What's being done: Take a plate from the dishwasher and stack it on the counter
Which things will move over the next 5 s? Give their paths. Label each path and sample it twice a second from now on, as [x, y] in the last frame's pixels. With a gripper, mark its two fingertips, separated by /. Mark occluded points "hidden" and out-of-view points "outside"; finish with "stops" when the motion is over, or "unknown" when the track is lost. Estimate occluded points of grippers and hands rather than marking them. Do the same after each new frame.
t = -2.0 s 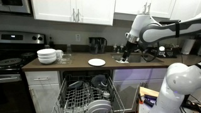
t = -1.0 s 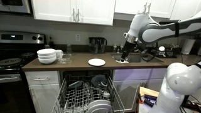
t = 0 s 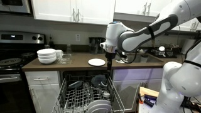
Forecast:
gripper: [108, 66]/[108, 73] [103, 73]/[103, 81] [101, 81]/[102, 89] [101, 82]/[102, 90] [98, 87]/[100, 96] [95, 88]/[96, 97] [94, 91]/[95, 99] [93, 94]/[94, 103] [93, 97]/[94, 104] [96, 97]/[97, 104] [96, 98]/[97, 102]

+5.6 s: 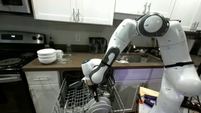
white plate: [99, 104] [99, 103] [99, 104] [98, 103] [99, 103] [98, 101] [99, 100] [96, 100] stops
gripper: [97, 97]/[97, 101] [97, 98]/[97, 101] [97, 98]/[97, 101] [97, 98]/[98, 99] [98, 100]/[98, 100] [98, 96]/[99, 97] [101, 89]/[101, 90] [100, 81]/[100, 82] [103, 81]/[104, 83] [100, 80]/[103, 85] [95, 83]/[101, 88]

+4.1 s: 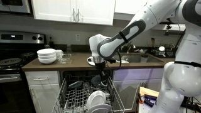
gripper: [103, 81]/[104, 83] [98, 80]/[102, 86] [95, 85]/[101, 90] [94, 88]/[100, 92] [94, 89]/[100, 92] [94, 90]/[98, 94] [96, 93]/[98, 94] [98, 93]/[98, 94] [97, 93]/[99, 94] [99, 95]/[99, 95] [99, 96]/[99, 96]

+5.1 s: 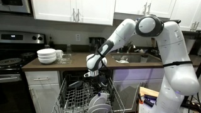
white plate: [98, 101] [99, 98] [100, 94] [100, 89] [99, 86] [98, 83] [98, 81] [98, 80] [98, 78] [97, 73] [97, 68]
gripper: [99, 96]/[99, 96] [99, 93]/[99, 93] [101, 87]/[101, 88] [102, 84]/[102, 84] [100, 82]/[100, 82] [98, 81]/[98, 81] [98, 80]/[98, 80] [99, 79]/[99, 80] [99, 77]/[99, 78] [99, 73]/[99, 74] [99, 71]/[99, 72]

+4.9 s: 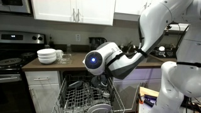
white plate: [97, 68] [98, 66] [97, 67] [97, 66] [98, 63] [98, 62] [99, 61] stops
gripper: [99, 71]/[99, 72] [100, 71]/[100, 71] [100, 71]/[100, 72] [101, 70]/[101, 71] [99, 66]/[99, 67] [98, 64]/[98, 65] [98, 63]/[98, 63] [99, 64]/[99, 65] [99, 64]/[99, 65] [97, 63]/[97, 63] [97, 63]/[97, 63]

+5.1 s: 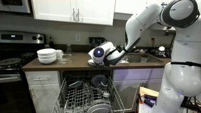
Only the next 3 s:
gripper: [97, 63]/[97, 63] [97, 62]/[97, 63] [97, 62]/[97, 62] [96, 62]/[96, 64] [96, 62]/[96, 66] [96, 61]/[96, 68] [95, 58]/[95, 67]

